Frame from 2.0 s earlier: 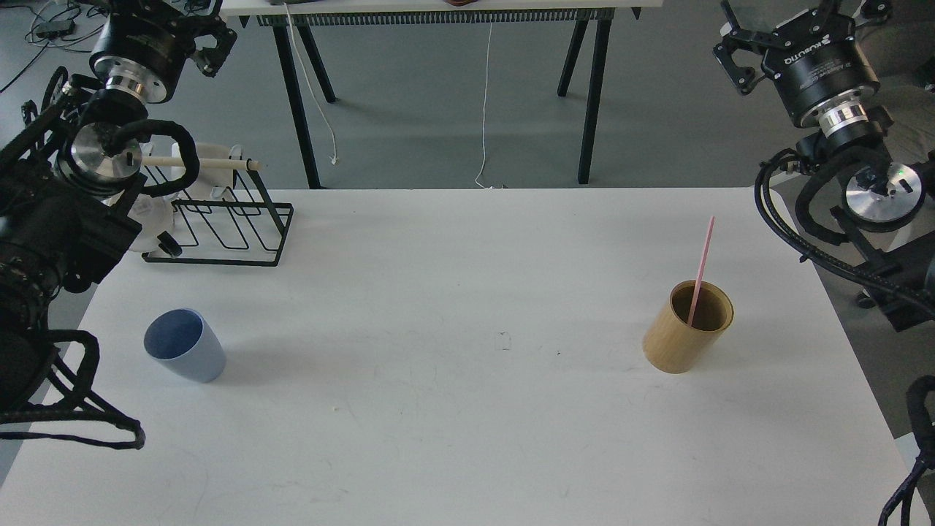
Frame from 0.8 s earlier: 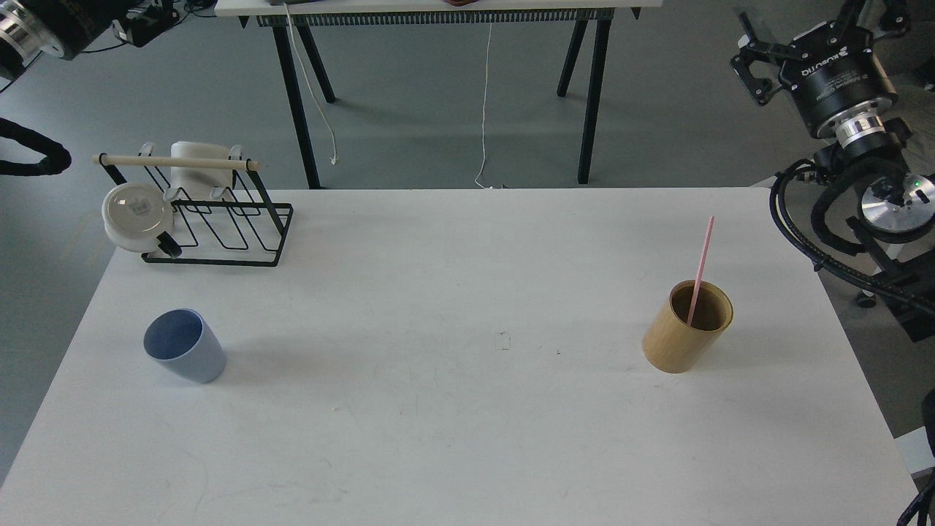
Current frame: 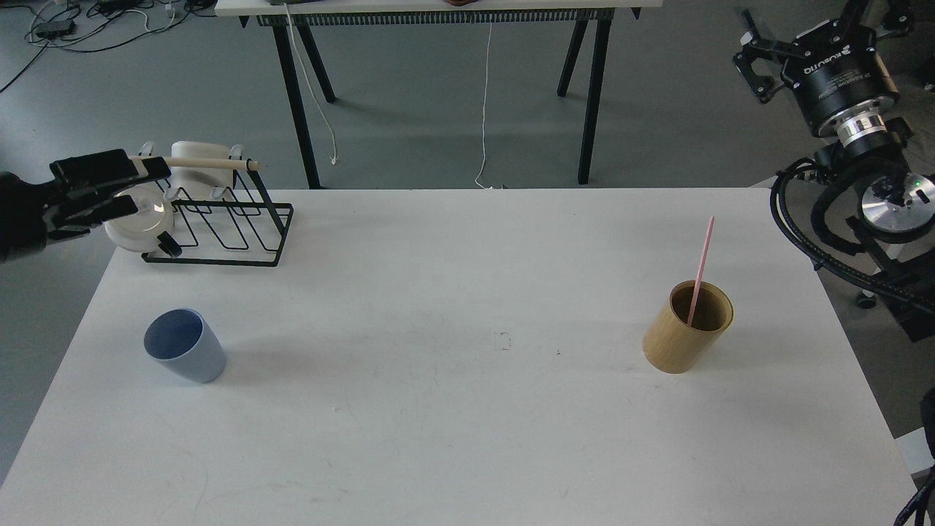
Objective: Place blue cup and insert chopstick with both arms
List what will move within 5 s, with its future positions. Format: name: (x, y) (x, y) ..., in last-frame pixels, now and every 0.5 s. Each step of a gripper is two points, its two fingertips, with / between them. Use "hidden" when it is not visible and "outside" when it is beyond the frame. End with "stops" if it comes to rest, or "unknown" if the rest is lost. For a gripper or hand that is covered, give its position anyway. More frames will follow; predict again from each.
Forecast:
blue cup: (184, 346) (184, 346) (184, 346) (184, 346) (194, 345) (291, 298) (436, 316) (524, 343) stops
robot's left gripper: (160, 185)/(127, 216) (152, 312)/(108, 305) (150, 326)/(113, 317) (169, 322)/(156, 318) (166, 322)/(163, 321) (236, 259)/(234, 257) (444, 279)/(443, 277) (515, 311)/(513, 308) (517, 316)/(509, 305) (525, 303)/(493, 265) (529, 122)/(488, 128)
robot's right gripper: outside/(749, 6) outside/(754, 1) outside outside outside outside outside outside outside outside outside

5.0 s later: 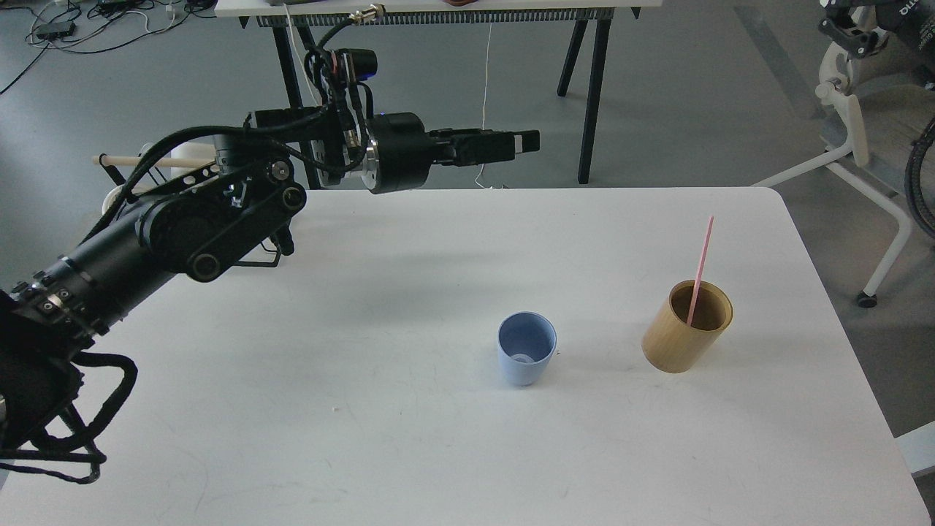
pink chopstick: (698, 286) (698, 286) (698, 286) (698, 286) (698, 286) (701, 286) (706, 269) (738, 192) (637, 193) (544, 258) (535, 284)
robot's left gripper: (527, 115)/(487, 123) outside outside/(234, 2) outside/(228, 24) outside/(234, 30) outside/(230, 29) outside/(232, 29) outside/(230, 29) outside/(230, 29) outside/(230, 33) outside/(231, 37)
robot's right gripper: outside (727, 44)/(749, 85) (730, 150)/(778, 149) (699, 227)/(732, 225) (693, 250)/(714, 247) (697, 258)/(699, 258) (704, 249)/(705, 249) (736, 152)/(737, 152) (596, 152)/(596, 152) (536, 227)/(536, 227) (522, 254)/(532, 251)

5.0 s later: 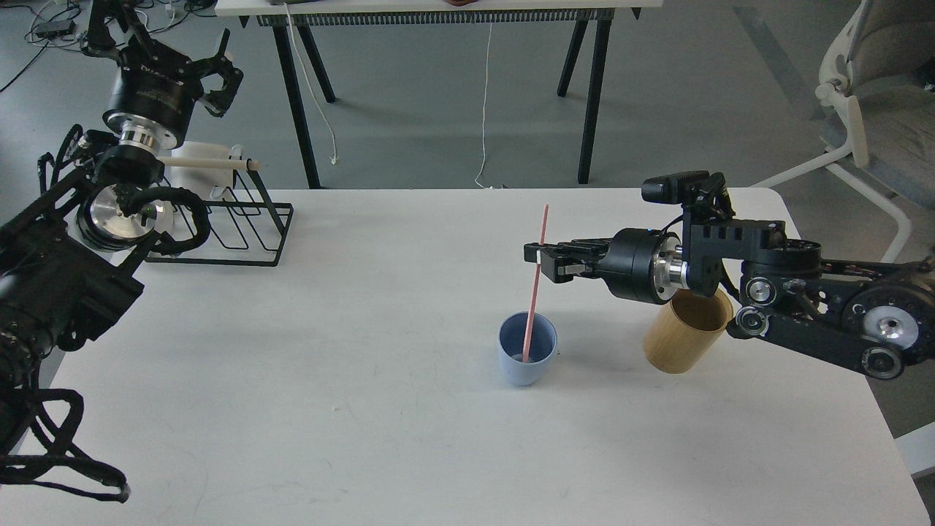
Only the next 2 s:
pink chopstick: (535, 285) (511, 308) stops
robot's left gripper: outside/(231, 37) outside/(229, 39) outside/(235, 41) outside/(266, 46) (194, 11)/(264, 57)
robot's right gripper: (522, 254)/(533, 251) (529, 215)/(564, 208) outside/(654, 17) outside outside/(781, 1)

